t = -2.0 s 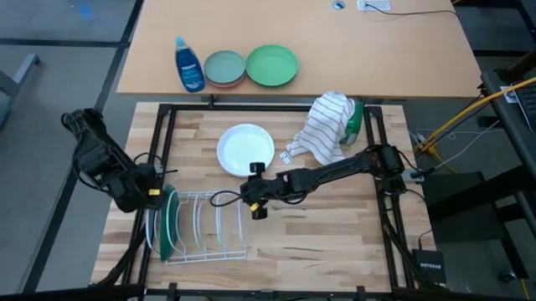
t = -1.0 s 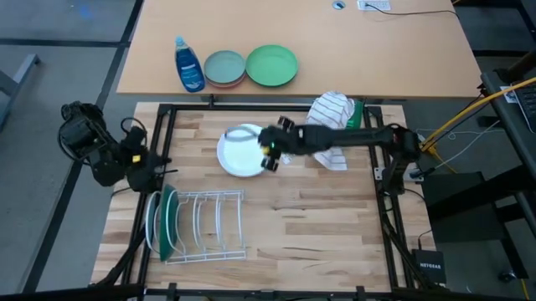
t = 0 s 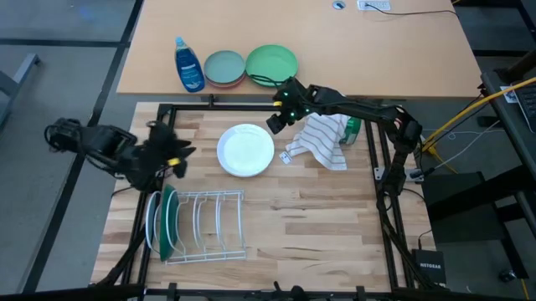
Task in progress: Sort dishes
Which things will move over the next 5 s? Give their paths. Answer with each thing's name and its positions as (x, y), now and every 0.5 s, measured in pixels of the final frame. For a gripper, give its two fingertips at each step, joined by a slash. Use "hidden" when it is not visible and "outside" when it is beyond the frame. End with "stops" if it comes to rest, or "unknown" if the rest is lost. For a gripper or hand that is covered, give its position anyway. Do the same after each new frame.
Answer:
robot's left gripper: (193, 143)/(197, 148) (217, 141)/(220, 146) (229, 149)/(229, 155) (229, 155)/(228, 160) (229, 163)/(226, 168) (231, 169)/(227, 174) (234, 165)/(230, 170) (238, 159)/(235, 164) (239, 158)/(236, 163) (237, 159)/(234, 164) (233, 160)/(230, 165)
robot's right gripper: (269, 126)/(273, 123) (269, 131)/(275, 129) (269, 137)/(274, 135) (269, 138)/(274, 135) (269, 138)/(274, 135) (269, 138)/(274, 135) (269, 138)/(274, 135) (272, 133)/(278, 130) (272, 139)/(278, 136) stops

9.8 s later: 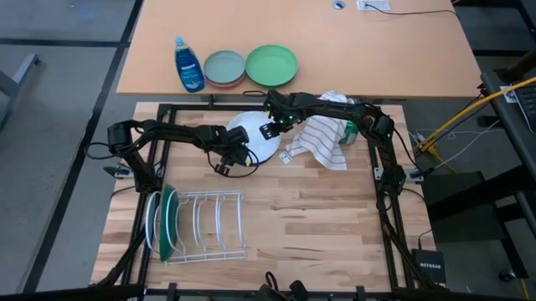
robot's right gripper: (271, 134)/(277, 132) (272, 133)/(278, 131) (272, 134)/(278, 131) (272, 134)/(278, 131) (269, 137)/(274, 133) (265, 146)/(269, 141) (260, 155)/(262, 148) (263, 152)/(264, 144) (260, 160)/(260, 153) (268, 162)/(268, 154) (286, 155)/(287, 147)

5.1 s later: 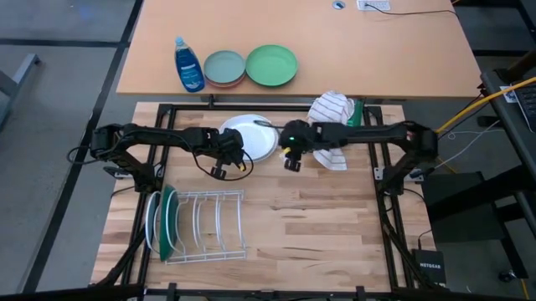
white plate: (247, 137) (247, 137) (250, 141) (251, 144) (251, 145) (253, 145) (254, 145) stops
robot's left gripper: (234, 157)/(234, 157) (235, 157)/(235, 158) (238, 162)/(238, 163) (241, 164)/(241, 165) (243, 167)/(243, 167) (245, 166)/(245, 167) (246, 165)/(245, 167) (247, 163)/(244, 169) (245, 164)/(245, 165) stops
robot's right gripper: (284, 154)/(286, 146) (265, 159)/(266, 151) (264, 163)/(265, 155) (265, 166)/(265, 158) (269, 166)/(268, 158) (269, 164)/(269, 159) (269, 163)/(268, 161) (259, 168)/(259, 166) (259, 168)/(258, 166) (260, 167)/(259, 162) (261, 159)/(261, 151)

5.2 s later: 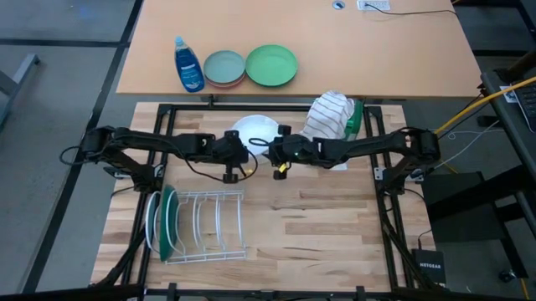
white plate: (254, 139) (247, 134) (232, 130) (215, 131) (206, 137) (201, 144) (202, 150) (204, 161) (203, 176) (199, 192) (197, 205)
white wire dish rack: (198, 227) (198, 227) (198, 227) (198, 227) (198, 227) (198, 227) (198, 227) (198, 227) (197, 228) (190, 228) (186, 228)
dark green plate: (168, 222) (168, 222) (168, 222) (168, 222) (168, 222) (168, 222) (168, 222) (169, 223) (169, 223) (161, 223) (156, 222)
small gray-blue plate: (153, 222) (153, 222) (153, 222) (153, 222) (153, 222) (153, 222) (153, 222) (153, 222) (153, 221) (145, 221) (141, 220)
robot's left gripper: (246, 159)/(246, 159) (243, 151)/(243, 151) (228, 132)/(228, 132) (204, 134)/(204, 134) (198, 144)/(198, 144) (193, 149)/(193, 149) (193, 152)/(193, 152) (195, 160)/(195, 160) (196, 171)/(196, 171) (196, 184)/(196, 184) (201, 199)/(201, 199)
robot's right gripper: (262, 154)/(263, 145) (270, 144)/(272, 135) (272, 145)/(274, 136) (273, 147)/(275, 138) (273, 147)/(275, 138) (271, 152)/(273, 143) (260, 174)/(258, 164) (257, 178)/(255, 169) (257, 178)/(255, 169) (257, 180)/(255, 171) (257, 192)/(254, 183)

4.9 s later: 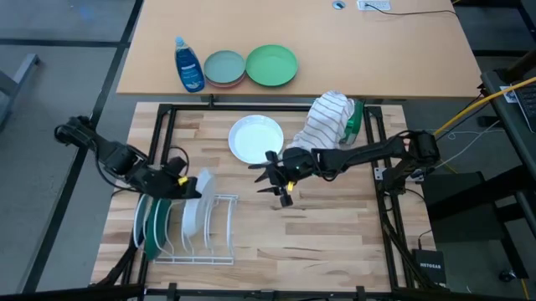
white plate: (198, 203) (195, 215) stops
robot's left gripper: (200, 196)/(200, 196) (200, 208)/(201, 208) (200, 208)/(201, 209) (194, 213)/(198, 215) (190, 198)/(193, 200) (196, 167)/(198, 170) (198, 151)/(201, 155) stops
robot's right gripper: (257, 192)/(254, 183) (257, 194)/(255, 185) (257, 194)/(255, 185) (257, 194)/(255, 185) (257, 192)/(254, 182) (261, 169)/(262, 160) (267, 164)/(267, 156) (264, 163)/(264, 156) (265, 160)/(265, 152) (264, 159)/(264, 152) (263, 162)/(263, 156)

